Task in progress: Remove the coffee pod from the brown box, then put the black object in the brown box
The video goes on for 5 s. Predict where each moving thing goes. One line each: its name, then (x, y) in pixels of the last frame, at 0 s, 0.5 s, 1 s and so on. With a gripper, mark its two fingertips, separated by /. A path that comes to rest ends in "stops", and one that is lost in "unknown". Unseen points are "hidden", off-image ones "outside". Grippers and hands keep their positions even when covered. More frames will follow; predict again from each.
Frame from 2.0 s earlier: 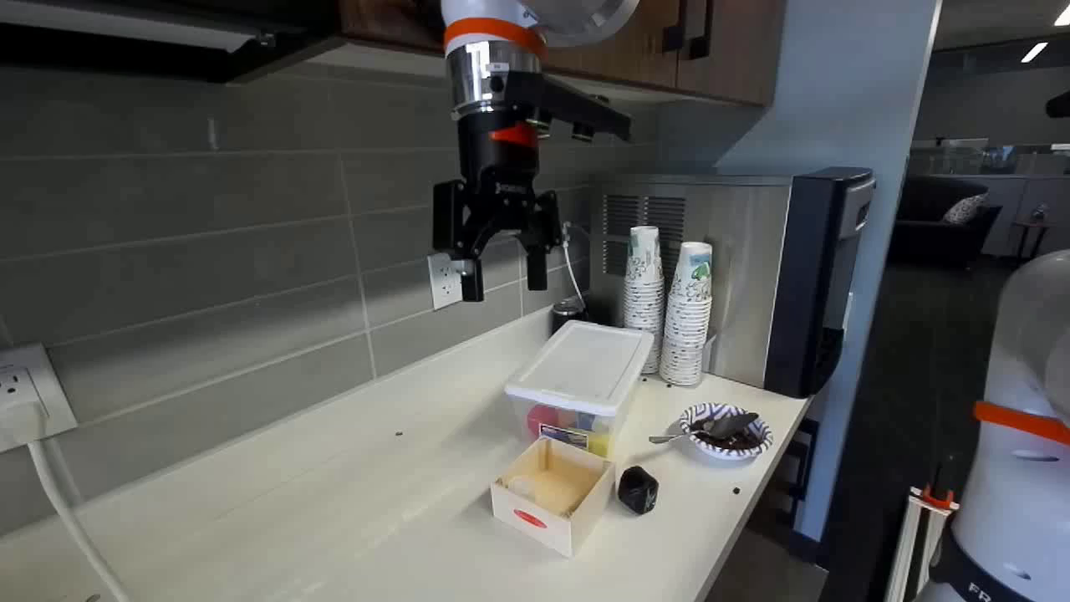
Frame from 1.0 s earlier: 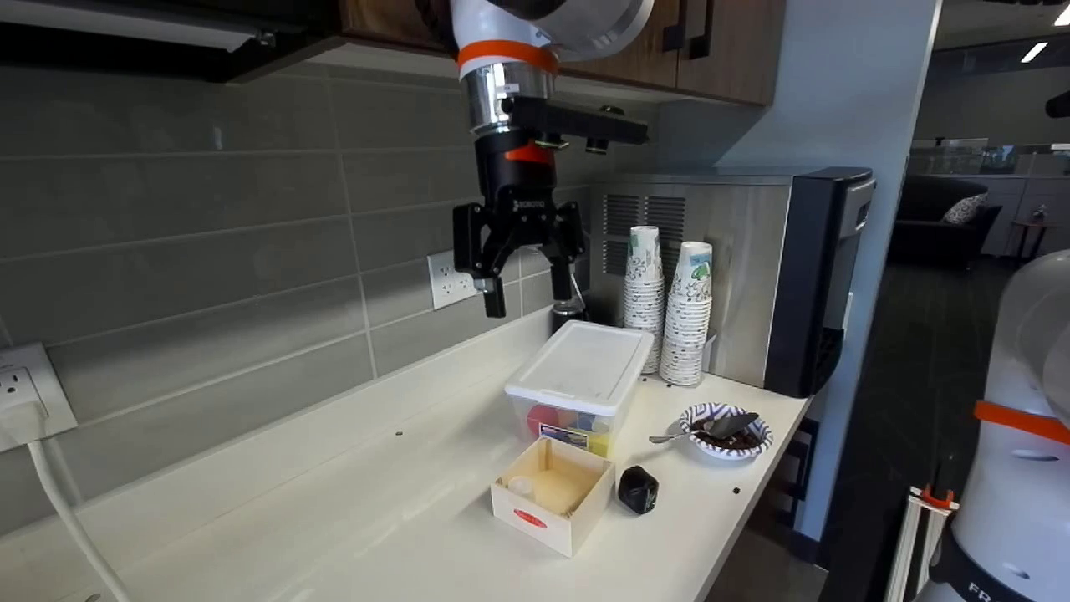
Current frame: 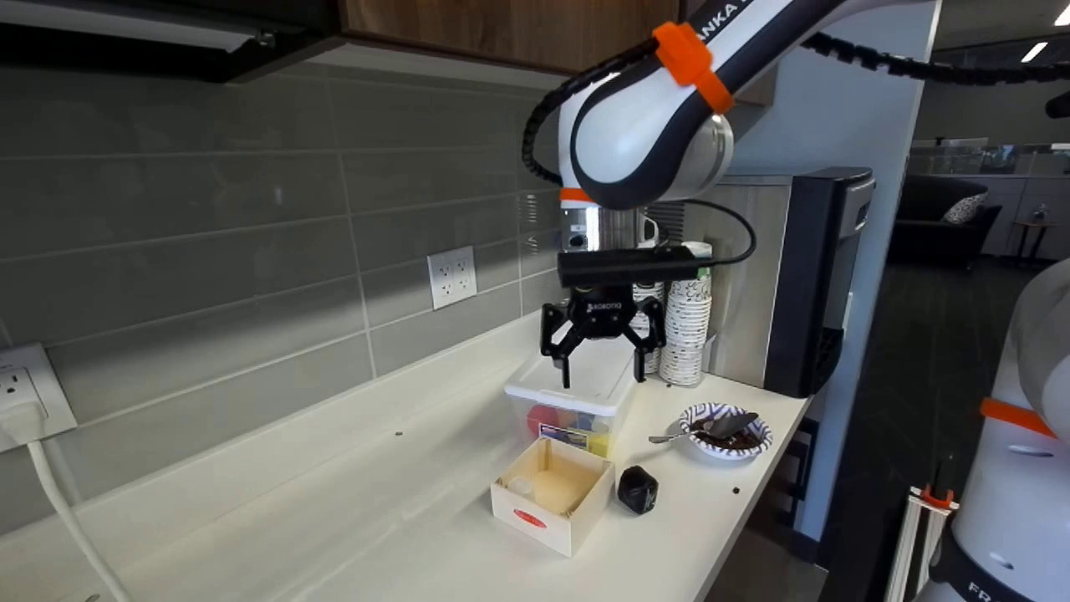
gripper: (637, 377)/(571, 384) (606, 422)/(544, 419) (595, 456)/(533, 451) (578, 467)/(519, 461) (573, 480)/(515, 473) (570, 486)/(511, 480) (567, 492)/(508, 485) (564, 490)/(506, 481) (564, 486)/(507, 476) (564, 495)/(507, 486) (562, 500)/(516, 493)

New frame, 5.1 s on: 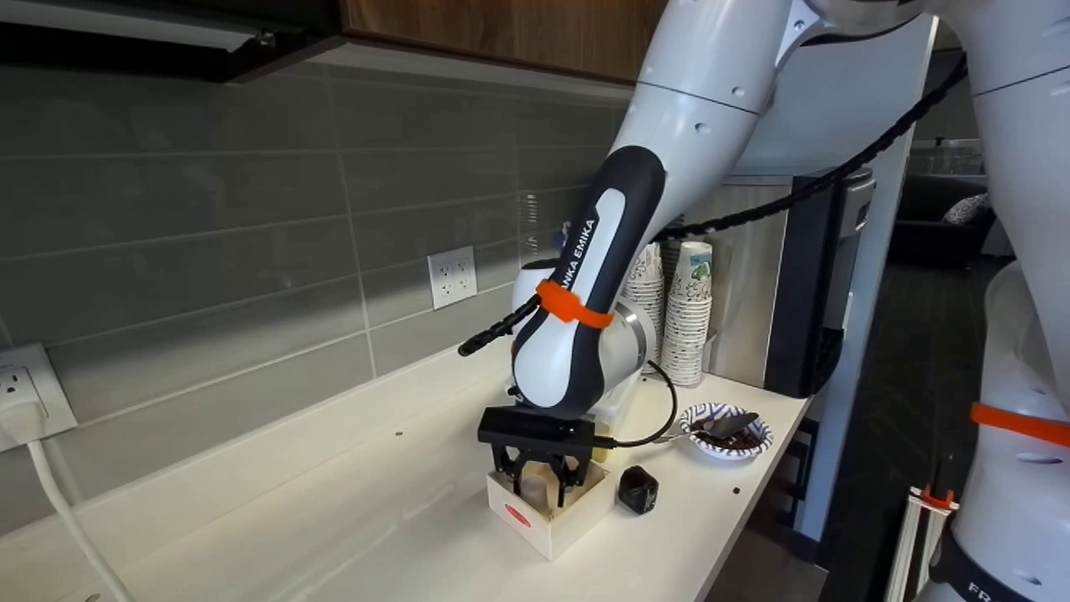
white coffee pod: (533, 495) (540, 493) (542, 471) (545, 446) (597, 413) (655, 413) (658, 422) (657, 432) (655, 441) (659, 451) (659, 451)
gripper: (560, 500)/(518, 494) (555, 495)/(528, 491) (553, 487)/(529, 483) (556, 444)/(532, 441) (610, 408)/(585, 409) (669, 407)/(643, 406) (662, 407)/(639, 400) (666, 431)/(645, 423) (675, 437)/(641, 421) (674, 419)/(627, 398) (669, 418)/(617, 398)

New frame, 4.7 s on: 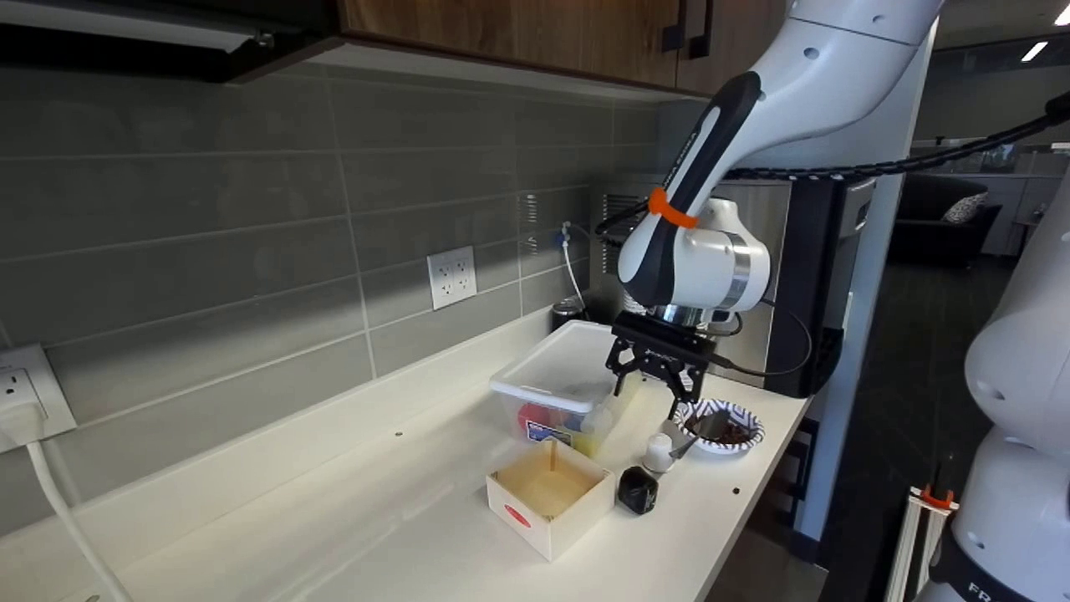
black faceted object: (637, 490) (637, 490) (637, 490) (637, 490) (643, 491) (636, 490) (646, 468) (648, 458) (620, 451) (584, 443) (553, 436)
gripper: (669, 416)/(620, 395) (669, 428)/(615, 408) (663, 448)/(605, 431) (670, 479)/(612, 466) (667, 505)/(625, 497) (646, 501)/(621, 496) (653, 480)/(630, 477) (660, 468)/(637, 468) (633, 464)/(608, 463) (591, 454)/(565, 450) (563, 449)/(538, 442)

